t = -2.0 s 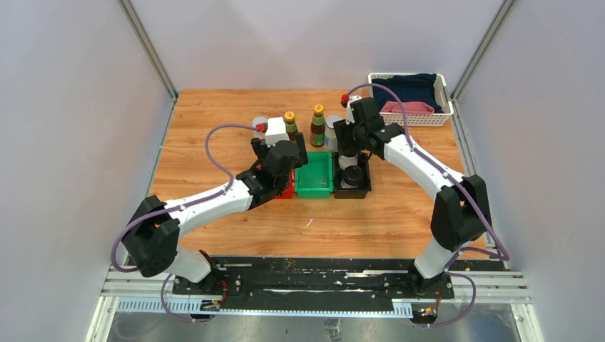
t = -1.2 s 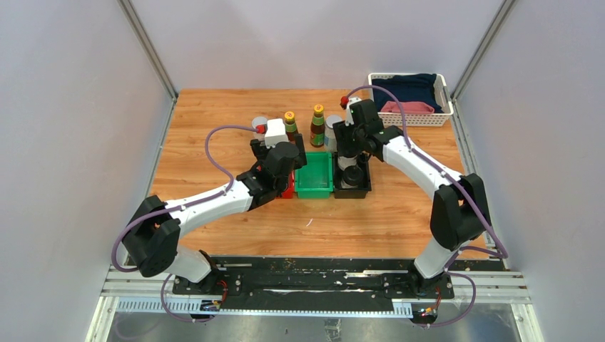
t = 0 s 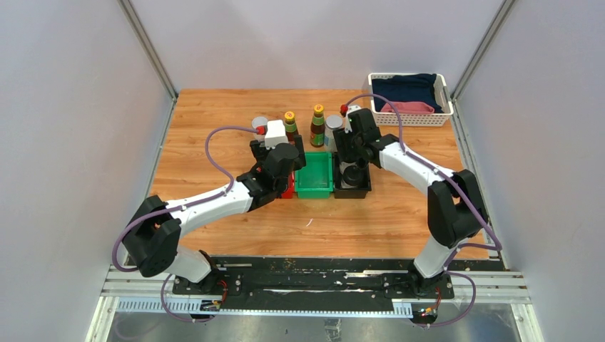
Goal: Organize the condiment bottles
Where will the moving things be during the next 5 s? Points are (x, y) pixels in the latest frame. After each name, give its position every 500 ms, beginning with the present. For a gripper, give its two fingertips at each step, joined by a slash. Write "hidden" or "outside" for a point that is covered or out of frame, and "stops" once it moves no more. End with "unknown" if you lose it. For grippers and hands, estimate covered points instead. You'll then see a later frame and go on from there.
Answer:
robot's left gripper: (269, 150)/(297, 147) (269, 150)/(297, 147) (268, 150)/(296, 147) (268, 150)/(296, 147) (268, 150)/(296, 147) (269, 150)/(297, 147) (269, 150)/(297, 147) (267, 147)/(296, 143) (276, 107)/(308, 108) (268, 62)/(301, 67) (273, 68)/(304, 76)
robot's right gripper: (340, 154)/(356, 149) (341, 154)/(357, 149) (340, 152)/(356, 148) (340, 151)/(357, 148) (341, 151)/(357, 148) (341, 153)/(362, 149) (340, 149)/(362, 145) (338, 132)/(361, 128) (336, 119)/(359, 112) (327, 114)/(349, 104) (319, 105)/(339, 94)

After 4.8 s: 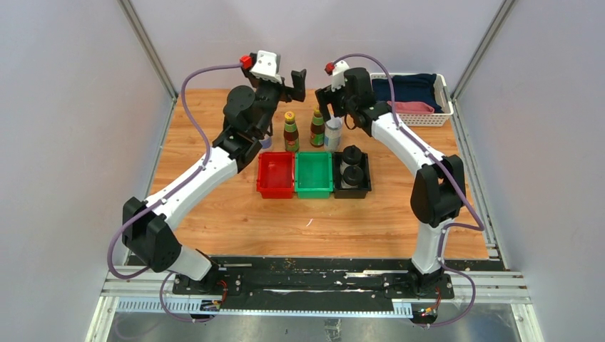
robot's left gripper: (273, 61)/(305, 69) (274, 72)/(305, 79) (272, 75)/(303, 82) (274, 78)/(304, 84) (275, 82)/(304, 88) stops
robot's right gripper: (321, 109)/(341, 99) (317, 107)/(337, 95) (316, 108)/(336, 95) (324, 124)/(343, 112) (324, 129)/(343, 117) (325, 128)/(343, 117) (323, 126)/(341, 116) (322, 128)/(339, 118) (323, 129)/(340, 120) stops

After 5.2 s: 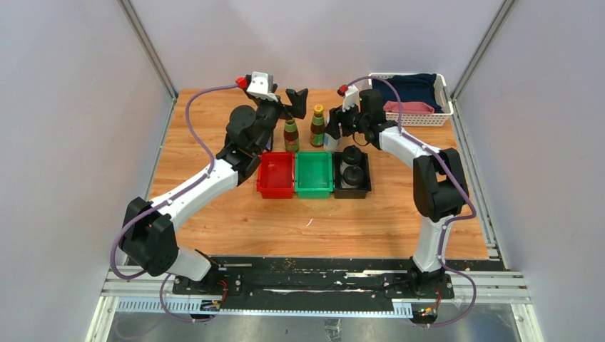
silver-lidded spice jar: (333, 133) (334, 132) (335, 128) (331, 125) (318, 131) (304, 137) (289, 143) (280, 146) (274, 150) (273, 154) (273, 158)
robot's left gripper: (278, 84)/(307, 89) (278, 89)/(306, 94) (270, 86)/(299, 92) (264, 86)/(294, 93) (261, 86)/(292, 99) (270, 82)/(299, 109) (253, 75)/(285, 109) (224, 69)/(263, 94) (214, 67)/(256, 89) (216, 68)/(257, 87) (221, 69)/(262, 87)
robot's right gripper: (326, 130)/(338, 123) (328, 130)/(339, 122) (330, 122)/(342, 113) (324, 121)/(336, 110) (310, 129)/(321, 116) (294, 140)/(303, 125) (281, 144)/(289, 128) (270, 150)/(277, 134) (264, 150)/(270, 134) (263, 156)/(268, 141) (263, 155)/(268, 140)

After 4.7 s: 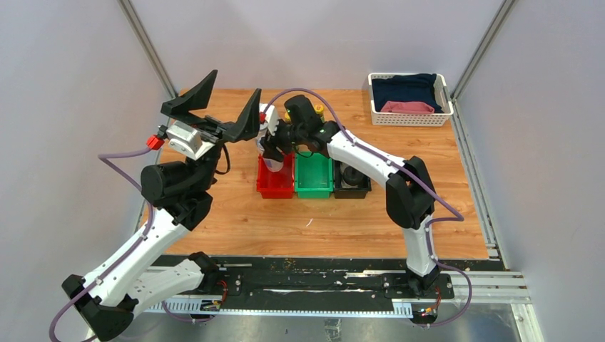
silver-lidded spice jar: (272, 155) (274, 161) (275, 165) (275, 168) (275, 170) stops
robot's left gripper: (218, 69)/(259, 88) (222, 69)/(263, 87) (223, 69)/(264, 87) (226, 69)/(266, 86) (227, 69)/(267, 85) (229, 69)/(268, 86) (230, 69)/(269, 86) (231, 69)/(270, 86) (231, 69)/(270, 86) (231, 69)/(270, 86) (236, 69)/(274, 86)
robot's right gripper: (263, 155)/(269, 140) (265, 162)/(271, 147) (268, 166)/(274, 152) (268, 169)/(274, 154) (266, 172)/(271, 157) (267, 174)/(272, 160) (268, 177)/(273, 163) stops

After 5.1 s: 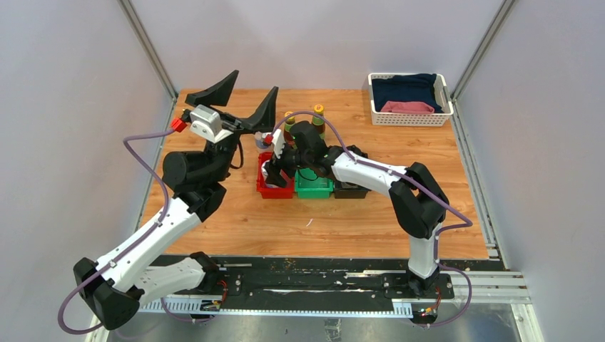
robot's left gripper: (239, 69)/(276, 86) (245, 68)/(281, 82) (245, 68)/(282, 79) (242, 68)/(279, 72) (234, 65)/(270, 62) (238, 95)/(266, 90) (243, 119)/(270, 116) (247, 131)/(273, 128) (249, 127)/(275, 124) (249, 128)/(273, 125) (251, 130)/(268, 128)
robot's right gripper: (265, 182)/(273, 163) (266, 182)/(273, 162) (268, 177)/(276, 158) (270, 167)/(279, 146) (280, 147)/(293, 127) (311, 117)/(333, 106) (314, 116)/(337, 106) (318, 113)/(341, 104) (317, 113)/(340, 104) stops

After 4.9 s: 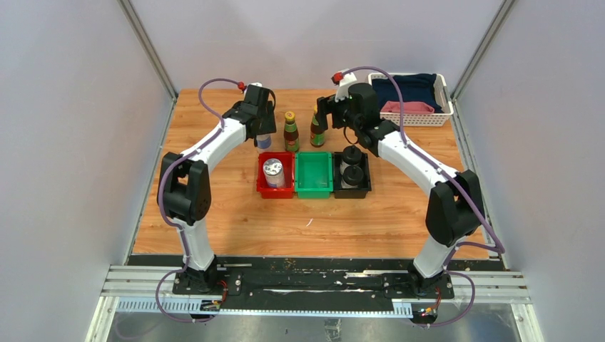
spice jar with blue label: (263, 133) (261, 133) (257, 133) (258, 130) (262, 130) (268, 143) (272, 153) (274, 159) stops
robot's left gripper: (250, 130)/(269, 128) (251, 130)/(265, 128) (248, 130)/(262, 128) (245, 118)/(260, 115) (252, 121)/(268, 119) (259, 132)/(275, 132) (265, 145)/(280, 146) (267, 149)/(282, 150) stops

